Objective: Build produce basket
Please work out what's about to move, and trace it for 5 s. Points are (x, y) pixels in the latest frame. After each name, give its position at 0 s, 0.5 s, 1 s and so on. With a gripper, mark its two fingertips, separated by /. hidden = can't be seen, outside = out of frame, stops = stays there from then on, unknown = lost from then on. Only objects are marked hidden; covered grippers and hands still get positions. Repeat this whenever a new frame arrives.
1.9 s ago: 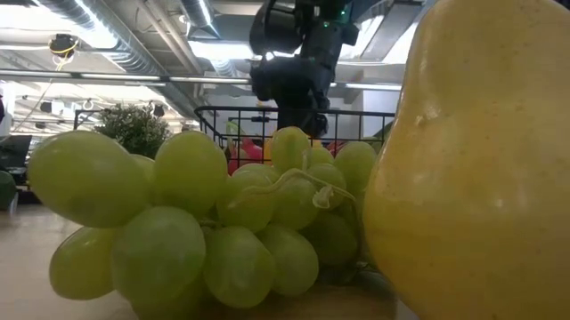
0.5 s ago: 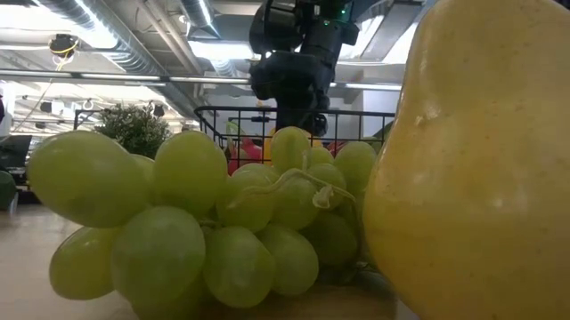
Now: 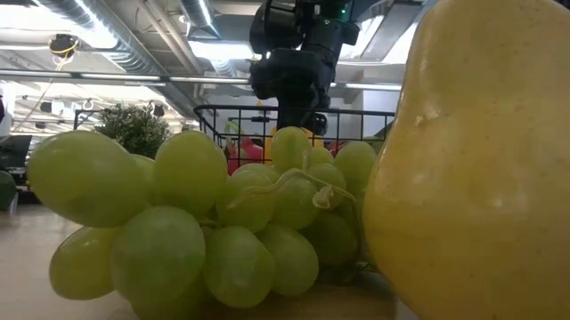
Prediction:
orange-yellow fruit: (294, 149) (290, 169) (288, 179) stops
robot's right gripper: (276, 139)/(287, 156) (272, 135)/(286, 157) (274, 82)/(291, 107) (353, 0)/(339, 61) outside/(366, 12) outside outside outside outside/(399, 23) outside/(438, 52) outside/(448, 36)

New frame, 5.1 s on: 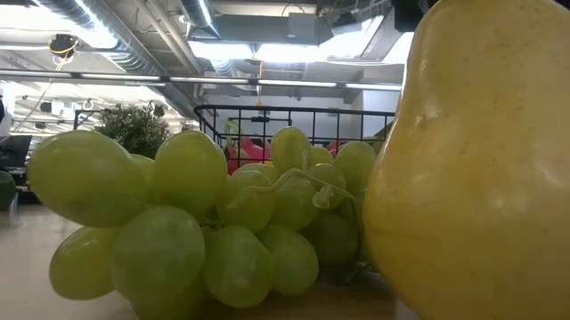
yellow pear: (490, 173) (490, 173) (490, 173) (490, 173) (487, 173) (464, 176) (452, 176) (458, 174) stops
robot's right gripper: outside/(458, 29) outside/(477, 48) outside/(481, 32) outside/(480, 59) outside/(485, 54) outside/(486, 2) outside/(482, 11) outside/(498, 38) outside outside outside

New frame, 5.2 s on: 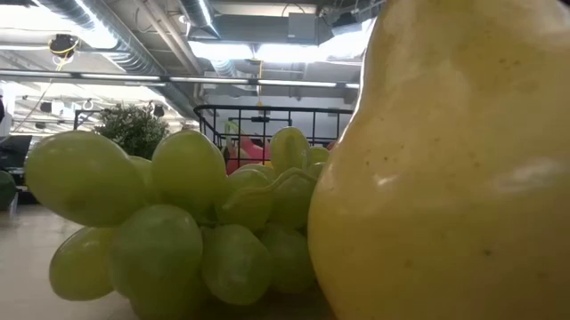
yellow pear: (461, 173) (461, 173) (452, 173) (444, 173) (436, 173) (443, 170) (470, 137) (438, 70) (376, 60) (312, 66) (247, 72)
robot's right gripper: outside outside outside outside outside outside outside outside outside (275, 5)/(275, 5) (264, 29)/(264, 29)

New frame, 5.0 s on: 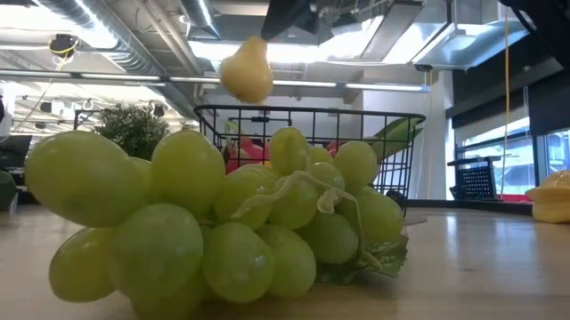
yellow pear: (247, 72) (241, 128) (237, 148) stops
robot's right gripper: (264, 29)/(264, 29) (247, 80)/(247, 80) (249, 108)/(249, 108) (246, 105)/(250, 112) (267, 87)/(271, 94) (335, 35)/(340, 42) (393, 23)/(398, 29) outside/(423, 5) outside outside outside

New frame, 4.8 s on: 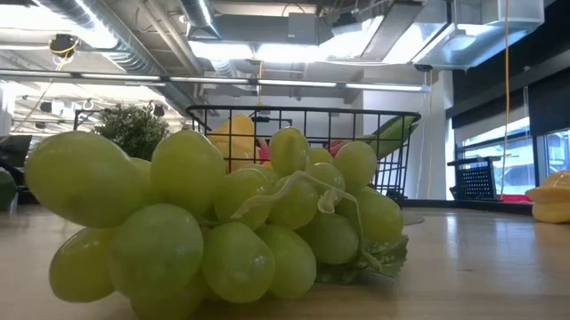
dark purple eggplant: hidden hidden hidden hidden hidden hidden hidden hidden (7, 111) (115, 31) (223, 30)
robot's left gripper: outside outside outside outside outside outside outside outside outside (107, 43)/(117, 27) (247, 35)/(255, 23)

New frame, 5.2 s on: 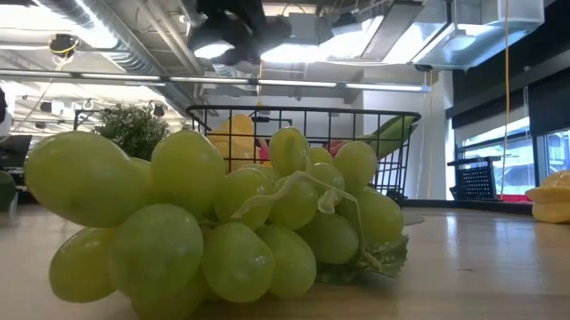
dark purple eggplant: (263, 39) (296, 69) (308, 113) (310, 156) (310, 160) hidden hidden hidden hidden hidden hidden
robot's left gripper: (264, 52)/(271, 43) (299, 77)/(306, 70) (321, 122)/(328, 117) (309, 143)/(317, 140) (308, 144)/(317, 139) (308, 145)/(319, 139) (304, 140)/(316, 134) (294, 97)/(304, 89) (202, 82)/(214, 70) (41, 48)/(61, 38) outside

